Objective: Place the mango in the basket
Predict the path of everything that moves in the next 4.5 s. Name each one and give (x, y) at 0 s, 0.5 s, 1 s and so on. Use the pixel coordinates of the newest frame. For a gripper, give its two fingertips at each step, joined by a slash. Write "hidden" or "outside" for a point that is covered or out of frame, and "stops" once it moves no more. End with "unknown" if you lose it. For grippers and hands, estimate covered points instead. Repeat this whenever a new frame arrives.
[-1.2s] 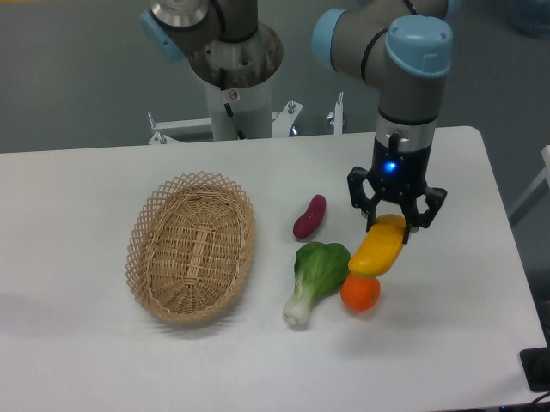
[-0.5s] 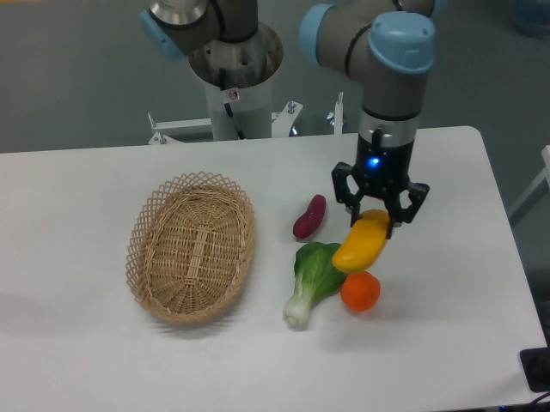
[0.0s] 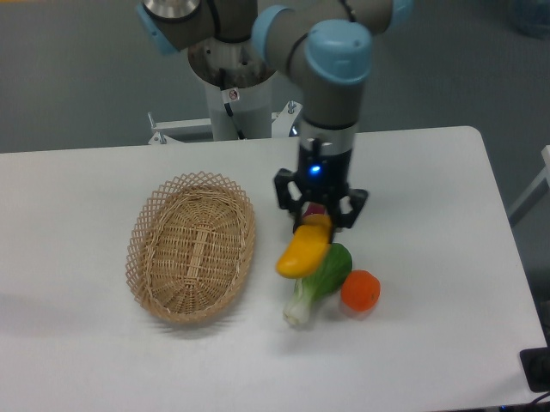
yellow mango: (304, 247) (236, 255) (204, 260) (191, 261) stops
gripper: (325, 240)/(300, 232) (256, 244)/(235, 236) (224, 254)/(206, 244) (215, 255)/(197, 245) (212, 253)/(194, 242) (218, 260)/(187, 240) (239, 269)/(202, 250) (310, 275)/(262, 260) (380, 223)/(331, 203) (430, 165)/(381, 141)

